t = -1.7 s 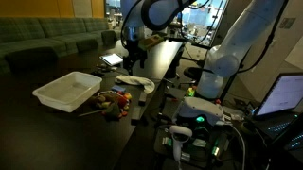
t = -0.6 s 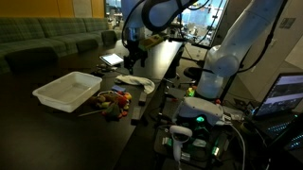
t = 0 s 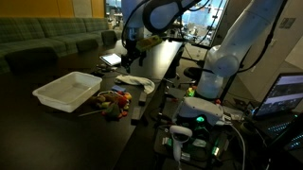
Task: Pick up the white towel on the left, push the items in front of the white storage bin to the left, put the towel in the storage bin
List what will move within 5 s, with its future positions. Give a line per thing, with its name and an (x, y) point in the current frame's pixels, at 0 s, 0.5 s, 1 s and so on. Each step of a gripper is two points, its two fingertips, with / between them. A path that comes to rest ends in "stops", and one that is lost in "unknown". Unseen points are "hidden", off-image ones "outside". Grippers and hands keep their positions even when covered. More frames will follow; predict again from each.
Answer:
white towel: (137, 83) (137, 83) (137, 83) (137, 83) (136, 82) (136, 82) (132, 80) (132, 79) (131, 79) (130, 79) (128, 80)
gripper: (140, 65)/(129, 72) (142, 63)/(130, 70) (147, 63)/(134, 69) (148, 71)/(138, 75) (147, 78)/(138, 82) (143, 83)/(135, 86) (139, 78)/(132, 80) (138, 76)/(131, 79) (138, 78)/(132, 80) (136, 80)/(133, 81) (133, 83)/(132, 83)

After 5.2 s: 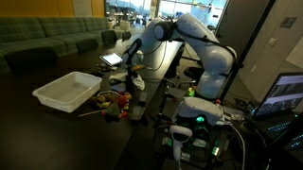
white towel: (128, 80) (130, 79) (141, 75) (149, 70) (145, 80) (143, 85) (142, 85) (144, 86) (147, 86) (150, 88) (152, 93)
gripper: (133, 82)/(132, 82) (136, 75)/(136, 75) (145, 66)/(144, 66) (152, 59)/(151, 60) (148, 72)/(147, 72) (147, 82)/(146, 83) (145, 85)/(144, 85) (146, 84)/(146, 84) (151, 84)/(151, 85) (153, 86)/(153, 86) (156, 90)/(155, 91)

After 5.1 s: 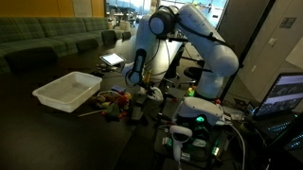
white towel: (152, 94) (153, 105) (149, 113) (138, 129) (123, 146) (109, 152) (93, 150) (93, 131) (102, 108) (113, 85) (120, 69)
large grey block: (136, 115) (135, 117) (135, 122) (121, 140) (99, 162) (70, 161) (58, 158) (54, 159) stops
small grey block: (141, 100) (134, 108) (124, 115) (107, 128) (87, 147) hidden hidden hidden hidden hidden hidden
red plush radish with green leaves: (116, 107) (116, 107) (110, 110) (94, 118) (75, 129) (60, 137) (62, 133) (63, 130) stops
yellow tub with orange lid: (127, 96) (126, 98) hidden hidden hidden (98, 117) (98, 117) hidden hidden hidden (98, 117)
wooden stick: (92, 113) (92, 113) (90, 112) (83, 112) hidden (82, 111) hidden (82, 111) stops
orange ring: (120, 115) (120, 115) (109, 122) (92, 130) (73, 141) (59, 150) (50, 147) (48, 146) stops
gripper: (156, 91)/(156, 92) (155, 101)/(154, 102) (150, 110)/(149, 111) (139, 127)/(138, 128) (123, 148)/(122, 149) (109, 160)/(107, 162) (92, 148)/(91, 149) (93, 116)/(92, 116) (104, 92)/(103, 91) (114, 66)/(113, 65) (119, 55)/(118, 55)

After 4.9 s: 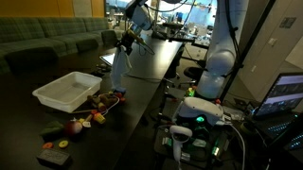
white towel: (120, 68) (121, 77) (121, 86) (116, 92) (110, 97) (100, 109) (87, 124) (73, 139) (66, 143) (70, 131) (83, 111)
large grey block: (54, 159) (54, 159) (54, 159) (54, 159) (54, 159) (47, 164) hidden hidden hidden hidden hidden
blue sponge: (119, 89) (119, 89) (119, 90) (116, 98) (114, 105) (107, 117) (96, 133) (84, 149) (76, 158) (74, 157) (73, 157)
red plush radish with green leaves: (63, 129) (63, 129) (63, 129) (61, 132) (59, 135) (51, 142) (30, 154) hidden hidden hidden hidden
brown plush toy: (103, 101) (103, 101) (102, 101) (97, 107) (91, 113) (78, 126) (60, 146) (37, 161) (21, 167) stops
yellow tub with orange lid: (98, 117) (98, 117) (99, 118) (99, 121) (99, 124) (102, 129) (97, 144) (91, 159) (89, 165) stops
wooden stick: (82, 111) (82, 111) (82, 112) (80, 114) (77, 117) (61, 128) (40, 143) (24, 153) (16, 158) stops
small red ball: (119, 95) (119, 95) (120, 95) (123, 99) (126, 102) stops
orange bead: (123, 100) (123, 100) (123, 100) (126, 101) (130, 102) stops
gripper: (120, 55)/(118, 55) (120, 69)/(119, 69) (126, 89)/(125, 90) (123, 92)/(122, 93) (119, 101)/(119, 102) (111, 110)/(111, 111) (101, 123)/(100, 124) (87, 139)/(87, 140) (79, 145)/(78, 146) (75, 122)/(74, 123) (88, 91)/(88, 92)

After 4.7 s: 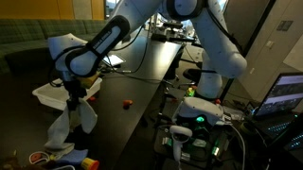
white towel: (72, 126) (93, 98) (115, 70) (130, 68) (133, 81) (133, 90) (131, 97) (121, 106) (108, 115) (88, 127) (74, 139)
small red ball: (126, 102) (126, 102) (126, 102) (126, 102) (126, 102) (126, 103) (124, 104) (111, 114) (95, 125) (78, 140) hidden
gripper: (81, 106)/(80, 107) (96, 79)/(95, 79) (117, 57)/(116, 57) (132, 56)/(131, 57) (137, 72)/(136, 72) (139, 88)/(139, 89) (136, 104)/(136, 105) (126, 115)/(126, 116) (110, 125)/(110, 126) (93, 138)/(93, 139) (73, 147)/(73, 148)

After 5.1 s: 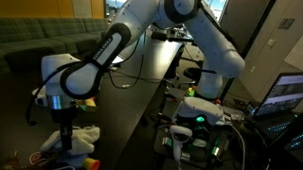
white towel: (72, 141) (69, 126) (74, 108) (97, 93) (109, 94) (112, 98) (108, 98) (106, 97) (108, 95) (111, 92) (112, 90)
gripper: (70, 146)/(70, 147) (58, 122)/(58, 123) (74, 89)/(73, 90) (97, 77)/(97, 77) (115, 82)/(114, 83) (121, 99)/(120, 100) (116, 99)/(115, 99) (113, 99)/(112, 99) (113, 98)/(113, 98) (118, 93)/(117, 93) (119, 91)/(119, 91)

